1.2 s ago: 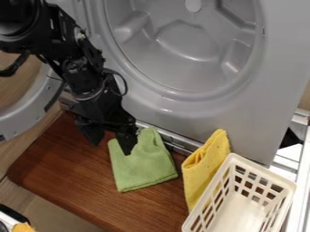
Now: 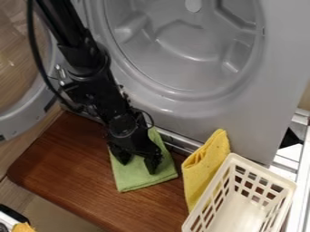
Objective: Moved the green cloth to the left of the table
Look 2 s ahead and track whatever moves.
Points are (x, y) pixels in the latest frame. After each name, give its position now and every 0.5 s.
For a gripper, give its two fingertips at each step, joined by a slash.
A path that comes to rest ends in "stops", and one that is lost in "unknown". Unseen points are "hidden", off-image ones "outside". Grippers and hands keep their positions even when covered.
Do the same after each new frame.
green cloth: (141, 161) (128, 161) (108, 161) (84, 159) (80, 159)
black robot gripper: (124, 164)/(152, 174) (111, 166)/(138, 174) (92, 166)/(119, 173) (68, 166)/(96, 171) (64, 167)/(93, 171)

